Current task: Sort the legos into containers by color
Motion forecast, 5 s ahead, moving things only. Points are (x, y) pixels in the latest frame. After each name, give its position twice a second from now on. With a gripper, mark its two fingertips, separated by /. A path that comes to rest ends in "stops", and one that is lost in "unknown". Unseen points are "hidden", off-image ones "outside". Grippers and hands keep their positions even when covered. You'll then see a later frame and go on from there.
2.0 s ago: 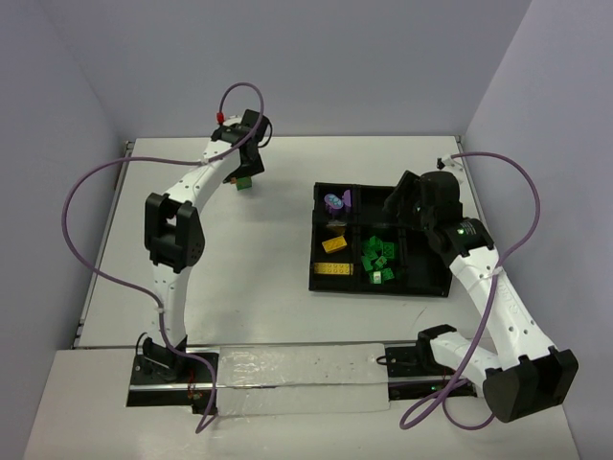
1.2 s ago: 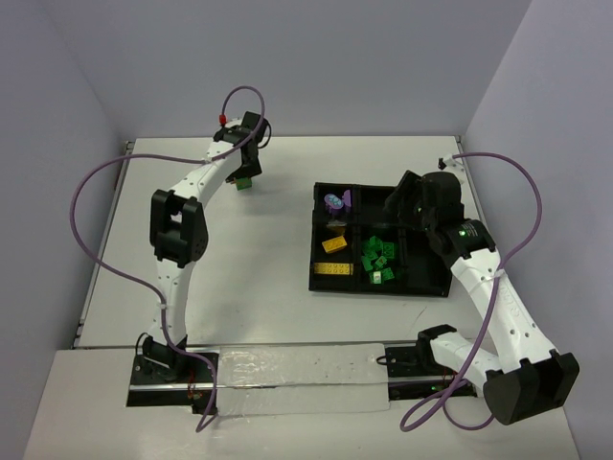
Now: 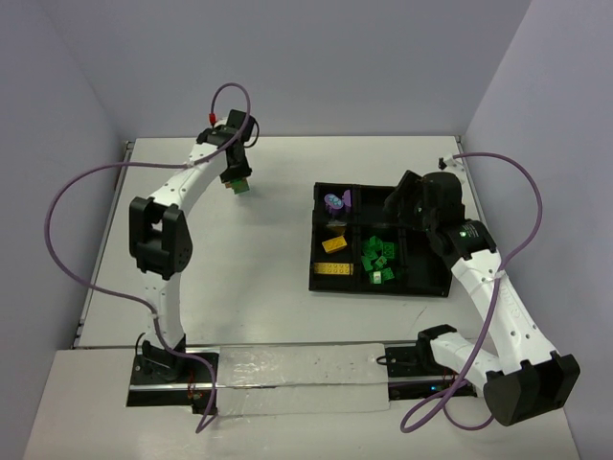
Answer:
green square lego brick: hidden hidden (231, 188) (239, 197) (246, 200) (249, 203) (250, 207) stops
brown lego plate: hidden hidden (237, 178) (246, 187) (252, 191) (257, 195) (258, 199) (257, 200) stops
brown lego plate: (233, 182) (227, 184) (240, 184) (251, 193) (258, 197) (262, 200) (263, 204) (263, 206) (263, 207) (262, 209) (270, 225)
green square lego brick: hidden (233, 184) (244, 184) (254, 195) (263, 199) (268, 203) (270, 207) (270, 207) (269, 209) (269, 211) (279, 228)
purple curved lego brick: hidden hidden (249, 181) (261, 192) (270, 196) (275, 200) (276, 204) (277, 205) (276, 206) (276, 208) (287, 226)
green lego brick: (240, 186) (239, 185) (251, 187) (263, 199) (273, 202) (279, 206) (280, 210) (281, 210) (281, 212) (282, 214) hidden
robot's left gripper: (230, 181)/(239, 178) (223, 183)/(233, 179) (226, 185)/(237, 182) (234, 195)/(245, 193) (240, 197)/(250, 195) (245, 201)/(254, 199) (246, 206)/(256, 203) stops
robot's right gripper: (388, 200)/(416, 214) (379, 204)/(407, 215) (313, 234)/(340, 222) (284, 245)/(303, 219) (286, 236)/(308, 211) (287, 240)/(305, 210) (283, 228)/(296, 202) (278, 228)/(287, 203) (273, 223)/(281, 202) (275, 220)/(280, 208) (287, 238)/(292, 227)

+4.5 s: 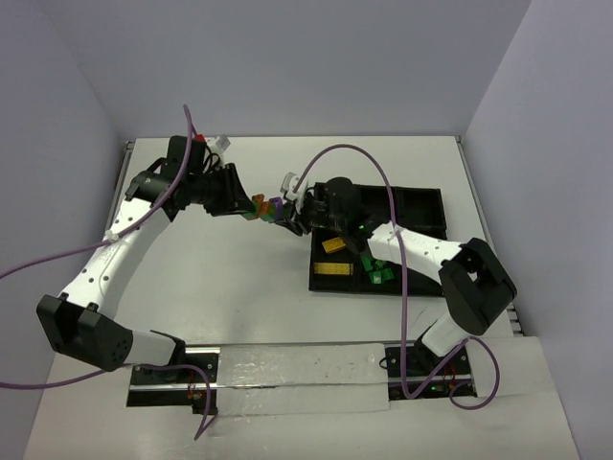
green square lego brick: (250, 212) (250, 212) (226, 218) (220, 229) (219, 232) hidden hidden (219, 232) stops
brown lego plate: (257, 204) (257, 204) hidden hidden (224, 229) stops
brown lego plate: (262, 209) (270, 226) (271, 221) (272, 222) (270, 217) (265, 212) (259, 214) (252, 219) (251, 222) (250, 224) (236, 226)
green square lego brick: (269, 211) (280, 229) (281, 226) (282, 227) (279, 222) (274, 218) hidden hidden hidden hidden (240, 227)
purple curved lego brick: (276, 208) (288, 227) (289, 223) (292, 224) (288, 222) hidden hidden hidden hidden hidden (249, 223)
robot's left gripper: (245, 210)/(254, 207) (244, 209)/(254, 207) (220, 217)/(230, 214) (205, 230)/(232, 221) (202, 202)/(229, 188) (242, 240)/(257, 214) (253, 234)/(266, 208) (255, 231)/(266, 211) (256, 230)/(265, 214) (257, 230)/(264, 218) (238, 229)/(244, 220)
robot's right gripper: (275, 221)/(280, 209) (287, 238)/(292, 227) (287, 235)/(293, 224) (289, 235)/(295, 224) (288, 231)/(295, 220) (287, 221)/(294, 211) (273, 226)/(279, 215) (269, 229)/(275, 218) (270, 229)/(276, 218) (271, 230)/(277, 219) (277, 233)/(282, 222)

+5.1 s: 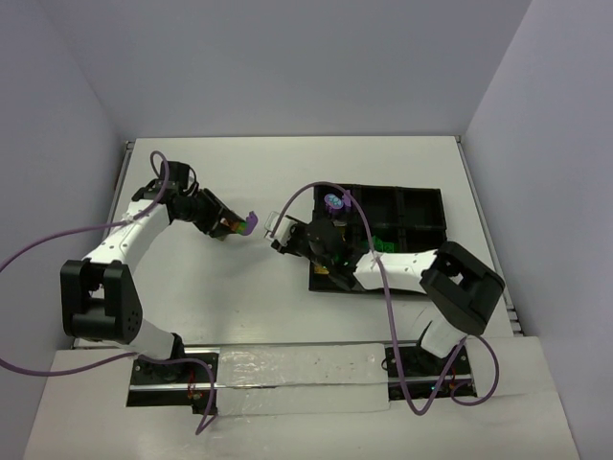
brown lego plate: (233, 226) (227, 218) (229, 210) (234, 215) (236, 225) (236, 218) (237, 212) (236, 210) (235, 209) hidden hidden
green square lego brick: (240, 227) (233, 220) (234, 212) (240, 217) (241, 227) (242, 224) (242, 221) (243, 220) (253, 218) (276, 218) (286, 217)
purple curved lego brick: (249, 223) (241, 217) (241, 209) (246, 214) (248, 225) (249, 224) (250, 222) (251, 220) (261, 218) (285, 218) (294, 217)
green lego brick: hidden (335, 224) (356, 236) (377, 253) (386, 264) stops
robot's left gripper: (237, 230)/(242, 220) (224, 218)/(231, 210) (231, 215)/(239, 208) (233, 213)/(242, 206) (233, 228)/(242, 221) (235, 225)/(244, 219) (236, 222)/(245, 216) (235, 222)/(243, 216) (234, 218)/(243, 212) (223, 218)/(232, 213) (216, 228)/(231, 222)
robot's right gripper: (277, 233)/(283, 221) (316, 212)/(326, 203) (375, 238)/(387, 239) (375, 252)/(397, 257) (326, 207)/(353, 209) (259, 219)/(284, 220) (249, 212)/(269, 216) (253, 214)/(254, 215) (264, 212)/(269, 213) (295, 213)/(300, 214) (305, 210)/(310, 211)

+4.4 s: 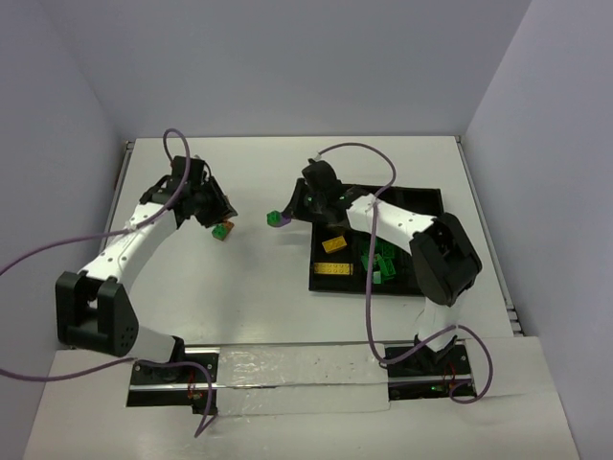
green square lego brick: (274, 218) (283, 218) (293, 217) (292, 216) (289, 216) (287, 217) (285, 218) (277, 216) (275, 221) stops
purple curved lego brick: (283, 218) (292, 218) (301, 217) (299, 216) (297, 215) (297, 216) (297, 216) (307, 207) (329, 203) (336, 214) (336, 216)
robot's left gripper: (227, 219)/(236, 213) (218, 226)/(227, 221) (214, 223)/(237, 215) (253, 209)/(272, 197) (280, 214)/(293, 206) (279, 220)/(294, 212) (285, 218)/(292, 214) (276, 220)/(283, 216) stops
robot's right gripper: (285, 214)/(290, 215) (304, 208)/(309, 209) (305, 212)/(310, 213) (302, 210)/(307, 211) (298, 208)/(303, 209) (298, 209)/(303, 209) (299, 209)/(305, 210) (310, 205)/(315, 206) (344, 186)/(350, 187) (333, 186)/(353, 191) (292, 226)/(309, 218)

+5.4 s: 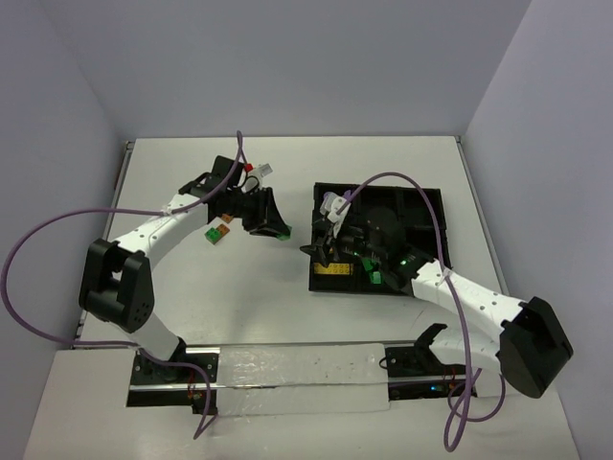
green square lego brick: (213, 235) (213, 235) (213, 235) (213, 235) (213, 235) (213, 235) (213, 235) (213, 235) (214, 235) (216, 236) (225, 237)
green square lego brick: (284, 232) (288, 232) (289, 231) (293, 229) (298, 231) (326, 230) (351, 229) (376, 237) hidden (387, 264) (387, 264)
robot's left gripper: (282, 234)/(289, 232) (286, 234)/(292, 232) (287, 233)/(292, 231) (287, 231)/(292, 229) (271, 225)/(292, 222) (229, 220)/(255, 214) (190, 230)/(218, 222) (199, 230)/(226, 225) (206, 235)/(233, 231) (208, 236)/(235, 233) (226, 243)/(253, 242)
robot's right gripper: (301, 246)/(312, 224) (289, 241)/(298, 213) (285, 238)/(291, 219) (286, 235)/(289, 222) (291, 238)/(296, 226) (324, 234)/(332, 224) (350, 234)/(361, 229) (372, 237)/(384, 239) (377, 252)/(393, 256) (368, 238)/(400, 246) (367, 239)/(399, 247)

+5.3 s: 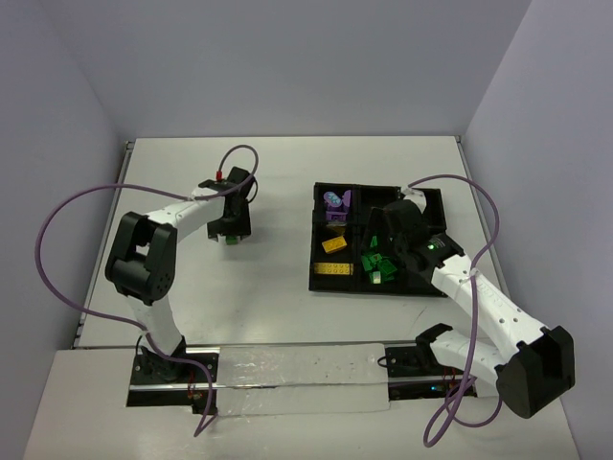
green square lego brick: (232, 239) (232, 239) (232, 239) (232, 238) (235, 222) (242, 196) (249, 196) (251, 197) (250, 199) (250, 202) (251, 204)
brown lego plate: hidden hidden hidden hidden hidden (246, 187) (255, 189) (256, 191) (256, 192) (257, 195) (258, 198)
robot's left gripper: (218, 240)/(240, 238) (220, 238)/(237, 237) (225, 236)/(237, 235) (226, 237)/(236, 236) (233, 220)/(242, 218) (238, 194)/(245, 191) (249, 194)/(254, 193) (250, 196)/(254, 195) (249, 196)/(253, 196) stops
robot's right gripper: (366, 239)/(398, 247) (365, 240)/(397, 247) (364, 240)/(396, 247) (364, 240)/(396, 247) (358, 237)/(389, 244) (311, 218)/(334, 216) (277, 191)/(289, 186) (258, 189)/(265, 187) (252, 184)/(253, 185) (253, 183)/(252, 184) (267, 187)/(267, 188)

